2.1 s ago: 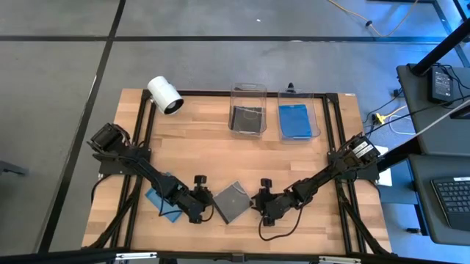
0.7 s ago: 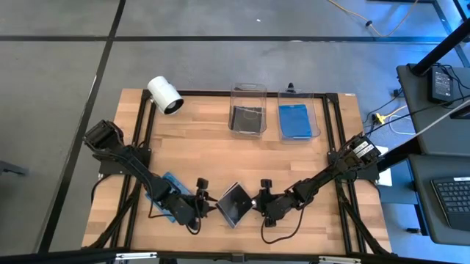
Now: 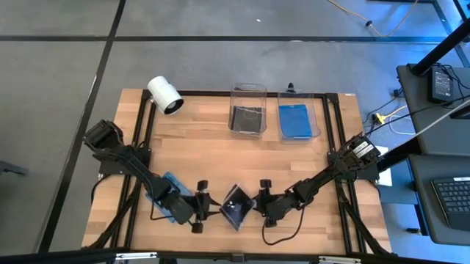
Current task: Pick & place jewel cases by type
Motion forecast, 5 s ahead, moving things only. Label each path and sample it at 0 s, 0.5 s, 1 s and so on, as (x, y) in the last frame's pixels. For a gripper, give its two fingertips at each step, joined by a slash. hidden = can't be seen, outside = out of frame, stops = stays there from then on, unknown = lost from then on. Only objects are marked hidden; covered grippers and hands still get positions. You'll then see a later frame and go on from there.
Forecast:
robot's left gripper: (223, 202)/(223, 208) (228, 202)/(228, 209) (231, 201)/(230, 207) (232, 200)/(231, 206) (232, 201)/(231, 207) (229, 207)/(227, 213) stops
robot's right gripper: (251, 206)/(250, 198) (250, 206)/(249, 198) (247, 205)/(246, 196) (245, 200)/(244, 192) (243, 198)/(242, 190) (241, 198)/(240, 190) (236, 196)/(236, 188) (234, 197)/(234, 188) (234, 197)/(235, 189) (236, 199)/(236, 191) (239, 202)/(239, 194)

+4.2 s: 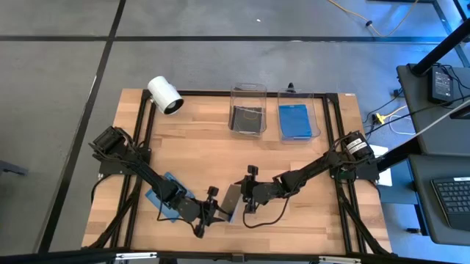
black jewel case: (231, 202) (232, 203) (234, 204) (236, 205) (237, 206) (238, 206) (239, 206) (237, 205) (235, 210) (232, 220) (231, 223)
robot's right gripper: (234, 197)/(235, 189) (238, 200)/(238, 192) (241, 202)/(241, 194) (244, 205)/(244, 196) (247, 204)/(247, 195) (248, 204)/(249, 196) (252, 207)/(252, 198) (250, 203)/(250, 194) (246, 203)/(246, 194) (241, 204)/(240, 195) (242, 205)/(241, 196)

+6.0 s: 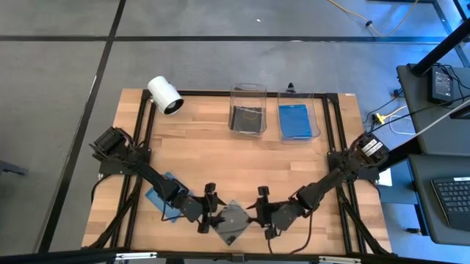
black jewel case: (231, 223) (231, 223) (231, 223) (232, 222) (233, 222) (234, 221) (235, 223) (236, 222) (236, 220) (237, 214) (236, 212)
robot's left gripper: (227, 206)/(225, 218) (215, 214)/(213, 227) (211, 213)/(211, 224) (213, 214)/(212, 225) (214, 213)/(213, 225) (216, 214)/(216, 221) (219, 217)/(218, 224) (220, 216)/(219, 222) (221, 211)/(220, 218) (220, 203)/(221, 209) (221, 202)/(222, 208)
robot's right gripper: (248, 219)/(247, 210) (251, 221)/(250, 212) (253, 224)/(253, 215) (257, 226)/(256, 217) (255, 225)/(254, 216) stops

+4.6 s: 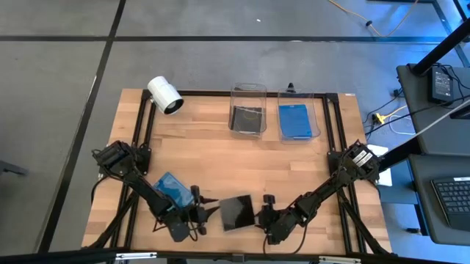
black jewel case: (237, 213) (236, 211) (236, 214) (232, 214) (230, 213) (230, 210) (234, 193) (236, 140) (239, 108) (245, 111) (246, 115)
robot's left gripper: (220, 200)/(221, 206) (222, 201)/(222, 207) (223, 212)/(221, 216) (224, 215)/(222, 216) (227, 219)/(225, 220) (227, 221)/(226, 221) (231, 208)/(231, 210) (224, 143)/(226, 145) (229, 98)/(230, 99) (239, 103)/(240, 103) (239, 108)/(240, 107)
robot's right gripper: (253, 223)/(252, 214) (253, 223)/(252, 214) (252, 223)/(251, 214) (252, 223)/(251, 215) (247, 224)/(246, 216) (245, 220)/(244, 211) (260, 190)/(262, 181) (264, 174)/(267, 166) (267, 171)/(270, 163) stops

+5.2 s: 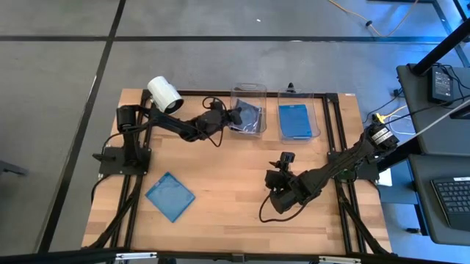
blue jewel case: (170, 197) (170, 197) (170, 197) (170, 197) (170, 197) (170, 197) (170, 197) (171, 196) (178, 192) (184, 187) (211, 183)
robot's left gripper: (240, 108)/(241, 108) (238, 108)/(242, 109) (231, 109)/(238, 111) (223, 108)/(230, 110) (205, 141)/(210, 148) (181, 184)/(186, 191) (155, 207)/(164, 209) (156, 210)/(165, 213) (156, 202)/(164, 205) (167, 187)/(174, 193) (200, 177)/(202, 185)
robot's right gripper: (268, 170)/(270, 162) (268, 171)/(270, 163) (268, 172)/(270, 164) (268, 172)/(270, 164) (261, 174)/(263, 166) (242, 180)/(243, 172) (240, 180)/(241, 172) (240, 180)/(240, 172) (239, 181)/(240, 173) (236, 182)/(236, 173) (235, 186)/(235, 177)

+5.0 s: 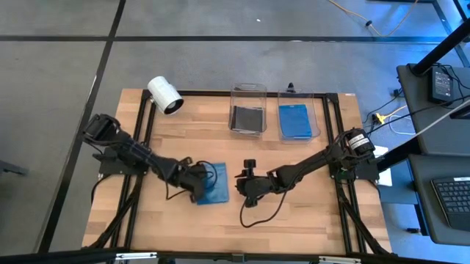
blue jewel case: (211, 183) (217, 187) (217, 187) (217, 187) (216, 187) (215, 186) (219, 180) (224, 173) (228, 170) (230, 168) (229, 164)
robot's left gripper: (200, 177)/(202, 185) (207, 177)/(209, 185) (203, 186)/(208, 191) (196, 187)/(202, 190) (198, 188)/(204, 189) (202, 187)/(205, 188) (207, 182)/(208, 183) (215, 175)/(215, 177) (219, 166)/(219, 168) stops
robot's right gripper: (235, 186)/(235, 177) (236, 186)/(236, 178) (235, 185)/(236, 177) (236, 185)/(236, 178) (234, 192)/(234, 184) (230, 193)/(230, 185) (232, 191)/(232, 183) (244, 171)/(245, 163) (252, 162)/(253, 153) (260, 163)/(261, 148) (254, 168)/(256, 152)

